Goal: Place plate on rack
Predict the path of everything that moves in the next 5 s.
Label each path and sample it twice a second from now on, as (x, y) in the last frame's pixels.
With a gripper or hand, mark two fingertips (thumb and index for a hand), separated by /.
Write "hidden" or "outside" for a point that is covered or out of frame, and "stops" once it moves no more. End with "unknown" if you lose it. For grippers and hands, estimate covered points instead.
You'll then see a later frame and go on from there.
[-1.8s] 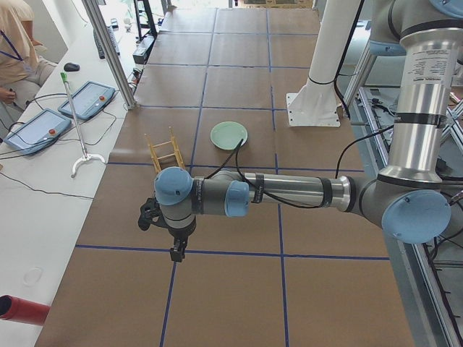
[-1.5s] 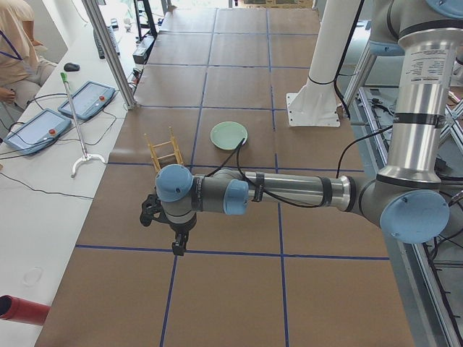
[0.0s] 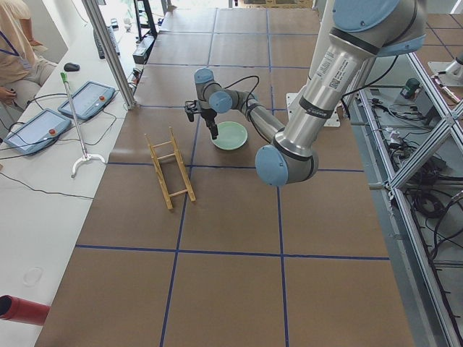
light green plate: (229, 135) (229, 135) (229, 136) (229, 137) (229, 138) (227, 133) (211, 117) (193, 99) (172, 102) (150, 107) (149, 113)
robot's left gripper: (215, 139)/(210, 127) (221, 132)/(216, 122) (225, 131)/(220, 121) (225, 132)/(222, 124) (224, 130)/(223, 128) (223, 124)/(223, 124) (206, 98)/(206, 97) (179, 75)/(179, 75) (161, 78)/(161, 78) (156, 87)/(156, 86) (152, 94)/(152, 93)

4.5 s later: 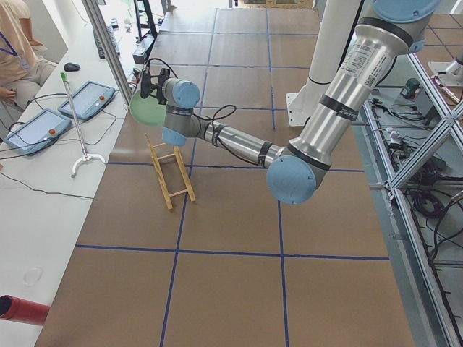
light green plate: (150, 107) (149, 113) (147, 118) (145, 124) (149, 126) (153, 128) (156, 131) (159, 133) stops
robot's left gripper: (156, 87)/(156, 86) (152, 94)/(152, 93) (151, 100)/(151, 99) (151, 102)/(151, 102) (154, 105)/(154, 104) (158, 109)/(158, 108) (161, 112)/(161, 111) (162, 114)/(162, 113) (162, 116)/(162, 115) (162, 119)/(162, 113) (162, 123)/(163, 102)

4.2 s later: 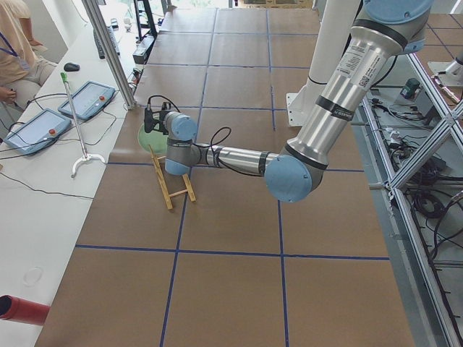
hand on the left: (14, 90)/(16, 95) (16, 89)/(19, 94) (18, 88)/(21, 93) (21, 87)/(24, 93) (27, 89)/(29, 95) (33, 91)/(33, 98) (39, 87)/(38, 94) (44, 77)/(44, 84) (49, 72)/(48, 78) (51, 74)/(50, 80) (39, 60)/(36, 60)
hand on the right: outside outside outside (10, 18)/(11, 11) (16, 22)/(18, 15) (23, 26)/(24, 19) (28, 26)/(29, 19) (31, 23)/(32, 15) (36, 22)/(38, 17) (47, 27)/(51, 30) (42, 28)/(44, 30)
robot's left gripper: (162, 117)/(162, 116) (162, 122)/(162, 110) (161, 117)/(162, 96) (159, 132)/(163, 110) (157, 177)/(163, 154) (180, 232)/(188, 208) (188, 260)/(196, 233) (194, 260)/(199, 232) (196, 252)/(200, 225) (190, 258)/(196, 231) (193, 257)/(196, 230)

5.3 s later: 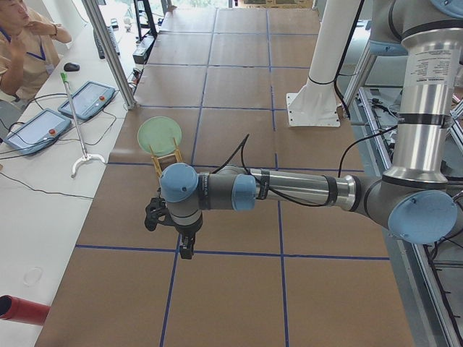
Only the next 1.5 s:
hand on the left: (21, 39)/(14, 31) (35, 48)/(31, 50) (49, 58)/(47, 69) (63, 67)/(64, 87)
hand on the right: (27, 27)/(25, 21) (31, 38)/(29, 37) (36, 50)/(34, 54) (41, 61)/(39, 70)

